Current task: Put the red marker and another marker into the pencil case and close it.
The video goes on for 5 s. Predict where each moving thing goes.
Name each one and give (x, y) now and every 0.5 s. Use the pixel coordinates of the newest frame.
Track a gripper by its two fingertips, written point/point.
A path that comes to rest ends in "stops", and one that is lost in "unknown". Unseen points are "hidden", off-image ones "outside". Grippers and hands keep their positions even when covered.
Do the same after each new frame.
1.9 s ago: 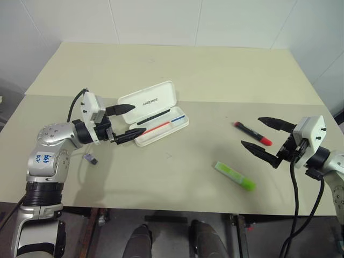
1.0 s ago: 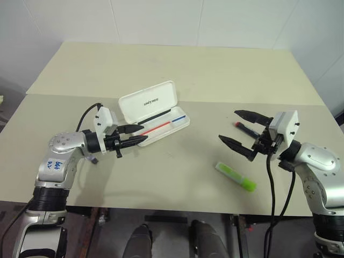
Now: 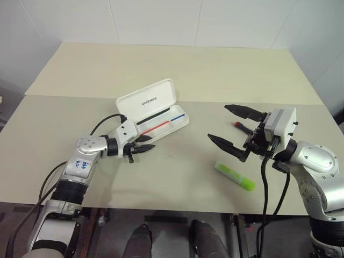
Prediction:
white pencil case: (153, 112) (160, 115) (179, 142) stops
red and black marker: (253, 133) (253, 133) (253, 133) (253, 133) (253, 133) (253, 133) (253, 133) (252, 133) (253, 126) (230, 133) (202, 143)
left gripper: (152, 138)/(155, 146) (155, 142)/(156, 144) (161, 164)/(162, 167) (161, 165)/(162, 168) (164, 151)/(163, 171) (162, 122)/(164, 151) (154, 102)/(157, 131) (151, 98)/(152, 127) (148, 97)/(149, 126) (141, 110)/(143, 138) (133, 127)/(135, 154)
right gripper: (224, 106)/(207, 134) (223, 113)/(210, 143) (233, 116)/(220, 145) (233, 116)/(219, 145) (234, 116)/(220, 144) (248, 116)/(236, 139) (258, 124)/(247, 140) (256, 131)/(249, 138) (256, 126)/(251, 131) (235, 132)/(231, 138) (208, 141)/(205, 149)

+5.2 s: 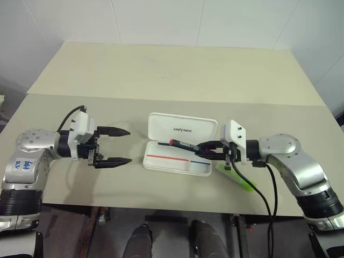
red and black marker: (190, 147) (180, 149) (177, 154) stops
green highlighter: (235, 176) (235, 176) (235, 176) (235, 176) (235, 176) (233, 173) (229, 166) (214, 155) (174, 152) (164, 157) (165, 162)
left gripper: (130, 133)/(132, 160) (143, 140)/(144, 167) (146, 140)/(147, 167) (149, 141)/(149, 168) (153, 141)/(152, 169) (153, 139)/(152, 166) (150, 136)/(149, 163) (141, 135)/(141, 162) (132, 135)/(131, 163) (134, 135)/(134, 162) (134, 135)/(135, 162)
right gripper: (197, 145)/(195, 154) (185, 146)/(183, 154) (178, 138)/(177, 159) (210, 146)/(204, 165) (246, 163)/(236, 180) (247, 173)/(238, 186) (242, 170)/(236, 178) (230, 157)/(225, 167) (191, 152)/(188, 163) (178, 154)/(176, 166) (180, 157)/(177, 169)

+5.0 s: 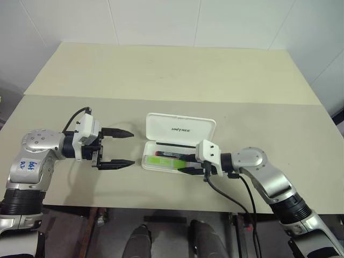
small purple and black eraser: hidden hidden hidden (97, 154) (97, 154) (97, 154) (97, 150) (116, 134) (148, 137) (176, 155) (184, 160)
left gripper: (134, 135)/(135, 162) (136, 134)/(137, 161) (131, 132)/(136, 157) (104, 135)/(125, 148) (80, 154)/(105, 152) (87, 152)/(110, 151) (91, 150)/(104, 150) (112, 135)/(119, 136) (145, 136)/(150, 141) (174, 152)/(176, 160) (182, 157)/(184, 164)
right gripper: (180, 157)/(177, 169) (179, 152)/(178, 172) (179, 140)/(176, 166) (199, 135)/(196, 164) (211, 124)/(208, 154) (210, 124)/(206, 154) (211, 124)/(207, 154) (224, 123)/(217, 151) (242, 124)/(230, 151) (254, 128)/(238, 154) (253, 129)/(237, 155)

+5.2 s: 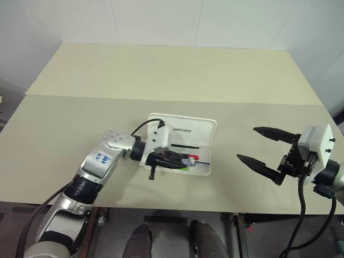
white pencil case: (180, 144) (180, 144) (180, 144) (180, 144) (180, 144) (180, 144) (180, 144) (180, 144) (179, 146) (179, 152) (178, 157)
small purple and black eraser: (188, 162) (195, 164) (200, 165) stops
left gripper: (186, 159)/(187, 166) (192, 161)/(193, 168) (197, 162)/(198, 168) (202, 159)/(201, 172) (198, 146)/(197, 169) (166, 132)/(168, 158) (137, 121)/(139, 133) (137, 111)/(138, 114) (150, 116)/(151, 118) (155, 133)/(155, 135) (159, 149)/(159, 152)
right gripper: (253, 129)/(236, 155) (253, 128)/(236, 154) (253, 127)/(235, 153) (253, 127)/(235, 152) (250, 125)/(232, 151) (245, 121)/(230, 147) stops

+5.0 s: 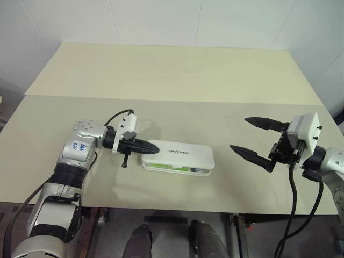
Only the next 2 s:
left gripper: (159, 149)/(159, 152) (168, 153)/(168, 156) (173, 146)/(173, 148) (150, 113)/(150, 115) (129, 115)/(138, 137)

